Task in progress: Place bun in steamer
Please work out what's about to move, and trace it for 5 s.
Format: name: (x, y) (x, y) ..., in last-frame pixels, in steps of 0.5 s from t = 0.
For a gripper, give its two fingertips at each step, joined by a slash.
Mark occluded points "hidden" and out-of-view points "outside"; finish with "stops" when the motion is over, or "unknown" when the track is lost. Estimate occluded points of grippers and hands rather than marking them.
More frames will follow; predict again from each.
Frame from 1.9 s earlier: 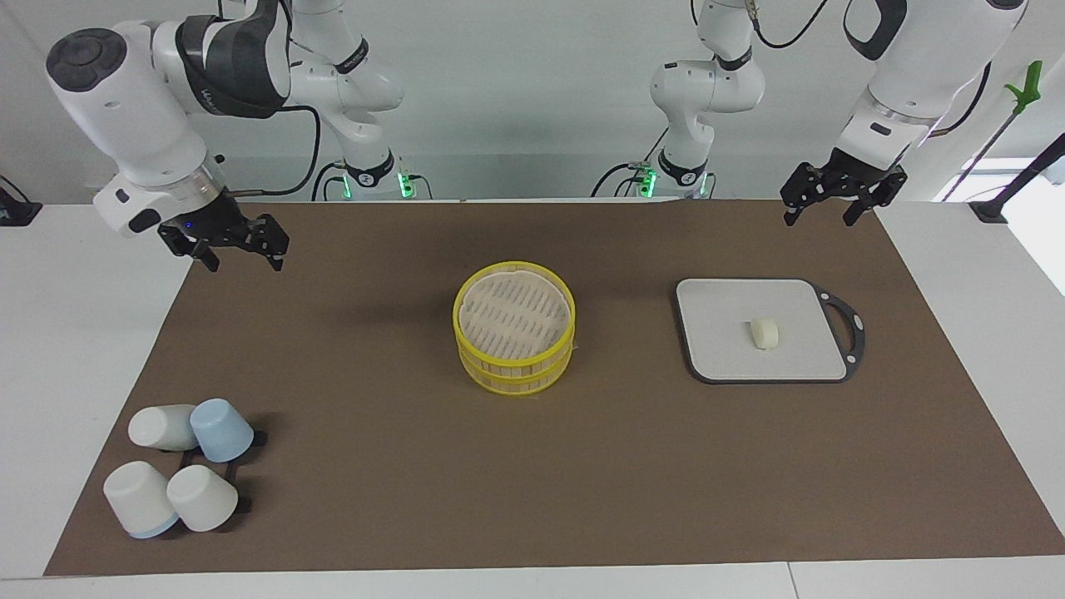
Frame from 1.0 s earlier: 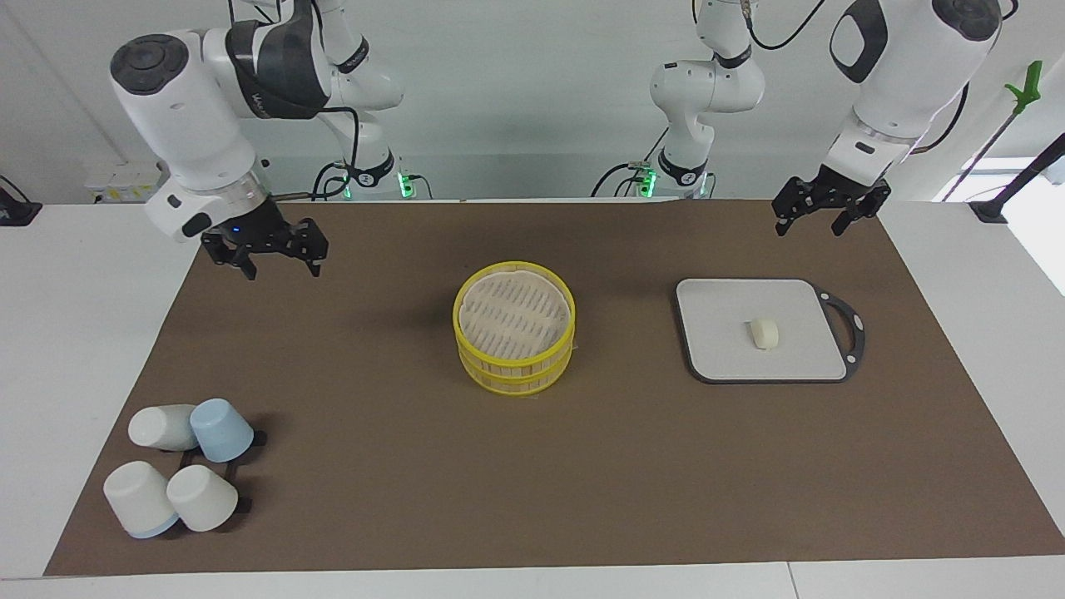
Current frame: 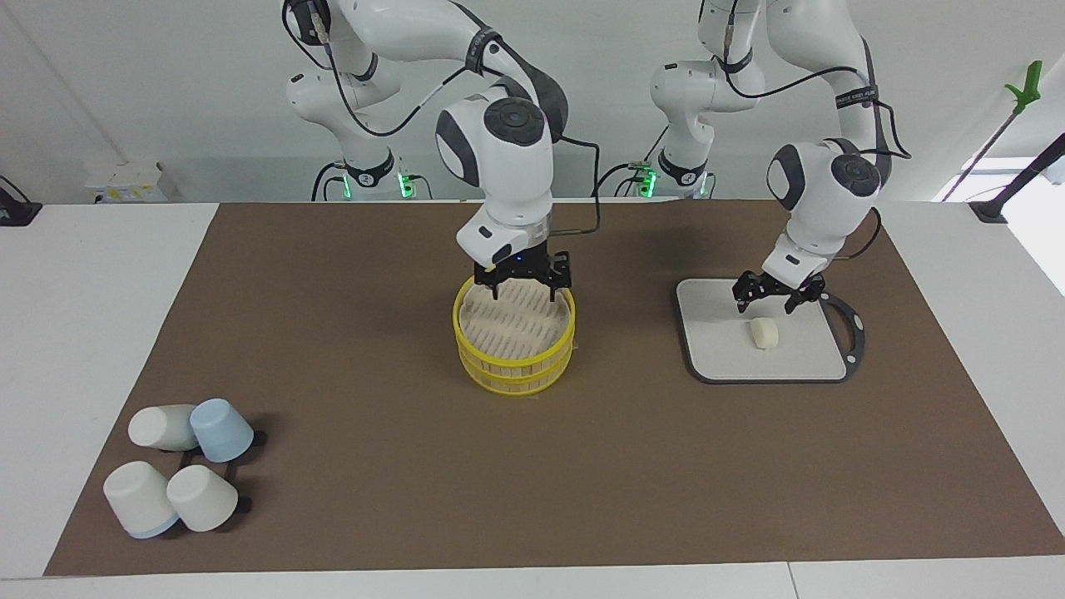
yellow-rimmed bamboo steamer lid: (514, 318) (514, 318) (514, 318) (514, 318) (478, 342) (398, 365) (319, 379) (286, 384) (282, 384) (288, 378) (300, 374)
small white bun: (764, 334) (764, 334) (764, 334) (762, 334) (772, 334) (757, 330) (686, 321) (599, 314) (548, 316) (522, 326) (521, 328)
robot's left gripper: (744, 309)/(787, 309) (741, 321)/(783, 321) (742, 327)/(771, 327) (749, 329)/(762, 329) (755, 331)/(769, 331) (759, 323)/(772, 323) (662, 315)/(675, 314) (555, 308)/(569, 309) (520, 313)/(533, 314) (513, 322)/(527, 323) (498, 318)/(541, 320)
robot's right gripper: (500, 297)/(551, 299) (552, 312)/(601, 313) (557, 314)/(605, 316) (566, 319)/(588, 321) (566, 327)/(571, 327) (456, 369)/(461, 369) (375, 369)/(381, 369) (354, 373)/(359, 373) (358, 370)/(363, 370) stops

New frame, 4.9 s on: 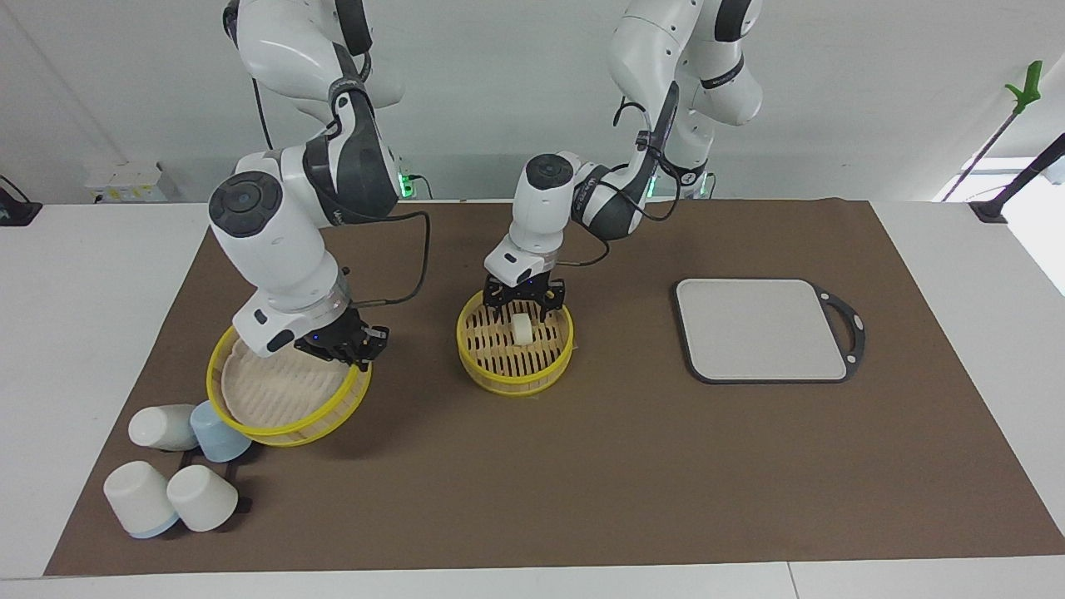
yellow-rimmed bamboo steamer lid: (290, 378) (333, 363) (420, 329) (471, 310) (505, 312) (517, 316) stops
robot's left gripper: (500, 319)/(539, 321) (511, 318)/(556, 319) (563, 310)/(609, 308) (662, 302)/(710, 301) (745, 284)/(794, 287) (770, 257)/(818, 261) (791, 229)/(843, 231) (794, 220)/(847, 222) (795, 221)/(848, 223) stops
robot's right gripper: (359, 367)/(364, 367) (399, 358)/(404, 359) (475, 342)/(479, 342) (549, 308)/(553, 309) (580, 318)/(584, 318) (574, 324)/(578, 325) (569, 327)/(573, 328) (571, 327)/(575, 327) (568, 329)/(578, 330) (529, 329)/(579, 329) (361, 319)/(420, 312)

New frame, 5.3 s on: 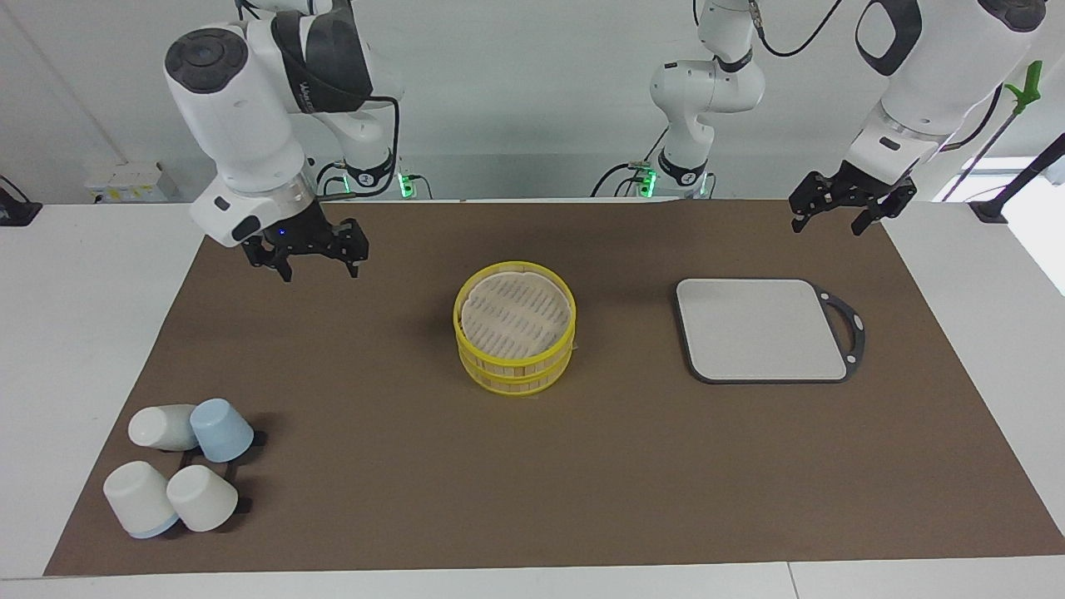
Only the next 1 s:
robot's right gripper: (293, 279)/(354, 275) (257, 262)/(315, 261) (234, 264)/(292, 263)

